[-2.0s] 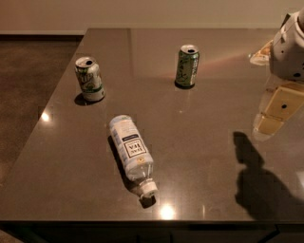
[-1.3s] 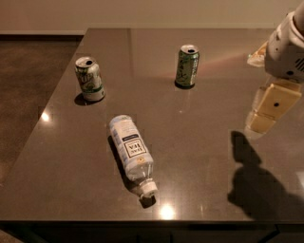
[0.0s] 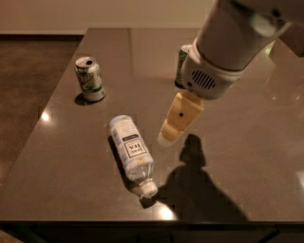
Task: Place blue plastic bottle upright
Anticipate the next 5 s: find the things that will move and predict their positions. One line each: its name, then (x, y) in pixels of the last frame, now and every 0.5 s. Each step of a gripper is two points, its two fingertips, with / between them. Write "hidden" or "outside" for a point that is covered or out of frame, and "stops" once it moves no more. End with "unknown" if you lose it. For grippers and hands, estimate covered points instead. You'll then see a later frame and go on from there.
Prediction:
clear plastic bottle with blue label: (133, 152) (133, 152) (133, 152) (133, 152) (133, 152) (135, 149) (140, 140) (150, 125) (158, 116) (166, 106) (171, 102)
robot gripper: (164, 143)/(192, 78) (138, 150)/(180, 95) (112, 159)/(172, 116) (104, 166)/(168, 126) (105, 173)/(170, 134) (119, 168)/(163, 139) (132, 158)/(160, 139) (142, 142)/(170, 124) (149, 132)/(179, 116) (157, 122)/(188, 108) (157, 118)/(192, 108)

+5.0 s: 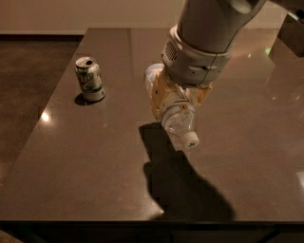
clear plastic bottle with blue label: (171, 102) (178, 102) (184, 99) (183, 97) (177, 93) (167, 89) (158, 85) (155, 84) (156, 82) (158, 81) (159, 81)
robot gripper: (157, 118)/(192, 108) (162, 113)/(197, 114) (165, 107)/(200, 115) (163, 104)/(197, 114) (156, 98)/(189, 111) (147, 89)/(178, 107) (138, 80)/(166, 104) (136, 78)/(162, 104) (137, 75)/(161, 102) (141, 72)/(162, 100) (146, 68)/(161, 100)

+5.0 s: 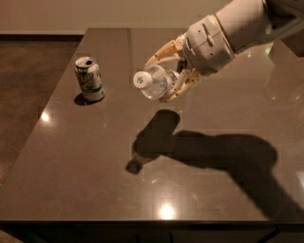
clear plastic bottle with blue label: (159, 81) (163, 80) (167, 83) (171, 89) (173, 99) (173, 109) (176, 116) (175, 113) (174, 111) (174, 106) (177, 105)
robot gripper: (146, 68)/(161, 100) (153, 63)/(164, 99) (161, 63)/(169, 101) (165, 67)/(174, 106) (164, 76)/(177, 115) (161, 87)/(179, 126) (162, 95)/(183, 132) (163, 91)/(181, 130) (165, 87)/(179, 128) (166, 82)/(174, 125) (171, 82)/(174, 122)

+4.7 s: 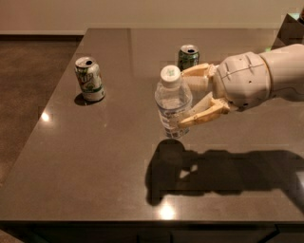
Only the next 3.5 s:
clear plastic bottle with blue label: (174, 105) (179, 105) (183, 104) (185, 103) (187, 102) (190, 101) (193, 101) (196, 104)
robot gripper: (166, 81)/(173, 124) (174, 82)/(174, 122) (178, 83)/(176, 120) (181, 84)/(177, 117) (183, 84)/(179, 114) (187, 84)/(181, 113) (190, 86)/(184, 112) (193, 89)/(187, 113)

